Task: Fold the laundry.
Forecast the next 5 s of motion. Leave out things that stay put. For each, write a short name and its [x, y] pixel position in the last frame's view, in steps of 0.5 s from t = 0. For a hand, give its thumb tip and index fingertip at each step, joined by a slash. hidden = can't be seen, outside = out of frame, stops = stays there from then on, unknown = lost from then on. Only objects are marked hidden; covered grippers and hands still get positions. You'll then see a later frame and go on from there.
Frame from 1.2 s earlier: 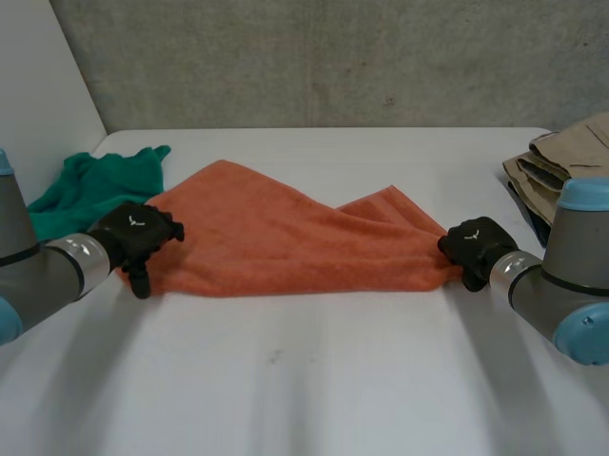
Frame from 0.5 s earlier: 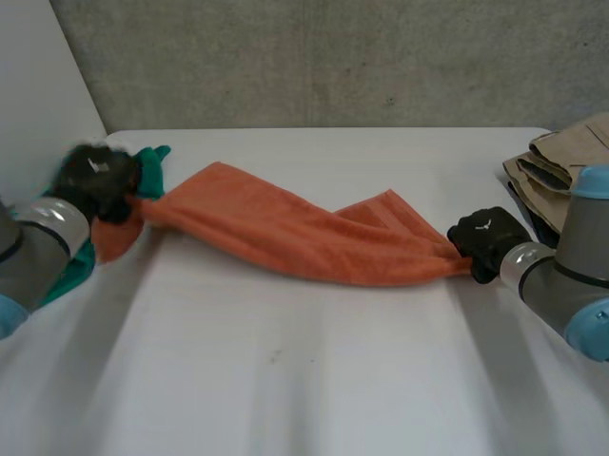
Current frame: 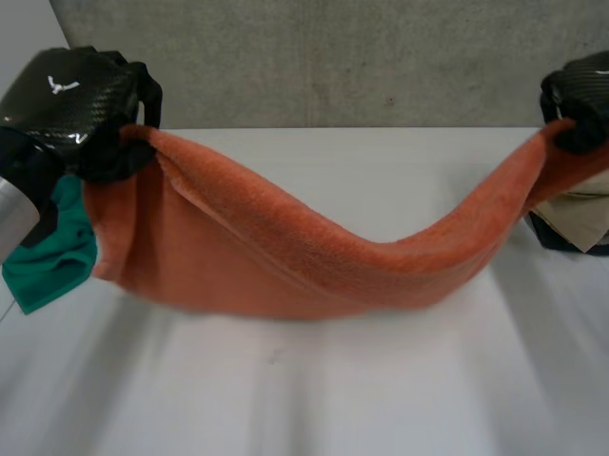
orange towel: [304, 247] [293, 265] [286, 243] [293, 163] [303, 70] [309, 65] [309, 191] [309, 241] stops
left robot hand: [146, 152]/[151, 126] [191, 189]/[196, 167] [213, 135]/[218, 106] outside outside outside [145, 316]/[167, 252] [148, 322]/[172, 263] [155, 316]/[175, 265] [155, 306]/[174, 261] [155, 313]/[174, 265]
right robot hand: [562, 141]/[551, 118] [487, 192]/[477, 127] [437, 290]/[425, 238] outside outside outside [493, 254]/[484, 236] [496, 253]/[488, 235] [493, 257]/[484, 237] [491, 260]/[482, 239] [490, 261]/[480, 241]

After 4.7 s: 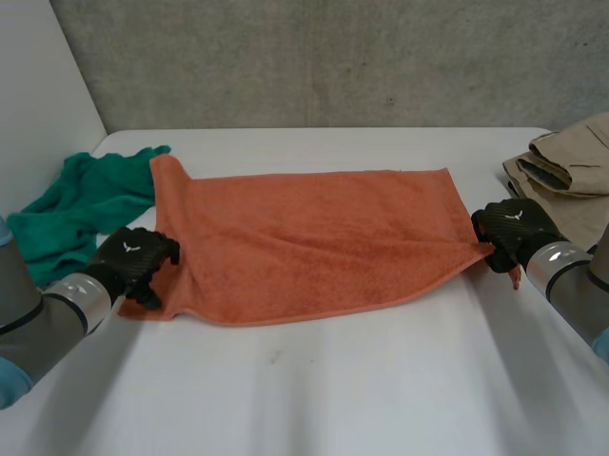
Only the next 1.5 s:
orange towel: [309, 241] [309, 241] [315, 272] [322, 302]
left robot hand: [155, 304]/[175, 260] [155, 318]/[173, 268] [127, 336]/[146, 300] [99, 353]/[118, 333]
right robot hand: [491, 260]/[481, 239] [489, 262]/[480, 241] [518, 313]/[493, 290] [547, 364]/[506, 339]

